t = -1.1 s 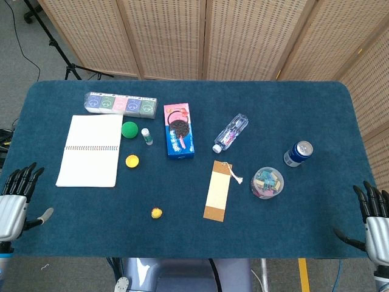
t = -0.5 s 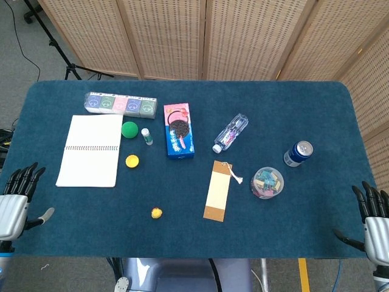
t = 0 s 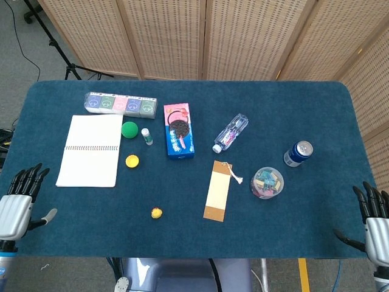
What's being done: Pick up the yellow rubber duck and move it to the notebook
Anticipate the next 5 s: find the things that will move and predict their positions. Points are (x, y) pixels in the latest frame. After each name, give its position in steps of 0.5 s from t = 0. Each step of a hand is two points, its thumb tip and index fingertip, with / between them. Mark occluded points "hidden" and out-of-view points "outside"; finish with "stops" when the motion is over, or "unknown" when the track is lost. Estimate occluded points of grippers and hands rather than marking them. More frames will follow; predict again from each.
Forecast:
yellow rubber duck: (157, 213) (157, 213) (157, 213) (157, 213) (157, 213) (157, 213) (157, 213) (157, 213) (157, 212) (155, 210) (149, 199)
left hand: (56, 210)/(49, 169) (85, 205)/(90, 166) (116, 202)/(126, 170) (142, 202)/(152, 182) (153, 212)/(163, 196) (152, 215)/(163, 202) (152, 217)/(162, 205) (152, 217)/(162, 206) (153, 216)/(163, 207) (151, 214)/(160, 204) (144, 203)/(152, 192)
right hand: (334, 230)/(354, 187) (335, 231)/(354, 188) (337, 232)/(359, 188) (342, 232)/(367, 189) (345, 233)/(371, 190) stops

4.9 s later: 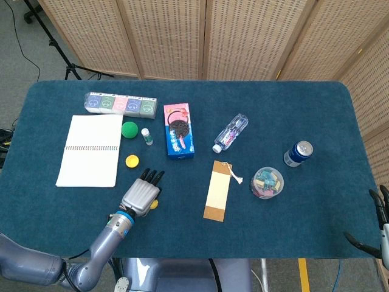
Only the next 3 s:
yellow rubber duck: (153, 204) (132, 180) (119, 164) (122, 161) (126, 159) (130, 159) (131, 160)
left hand: (148, 208)/(157, 197) (128, 185)/(135, 174) (114, 170)/(120, 158) (118, 166)/(122, 154) (122, 165)/(126, 153) (126, 166)/(131, 153) (127, 167)/(130, 154)

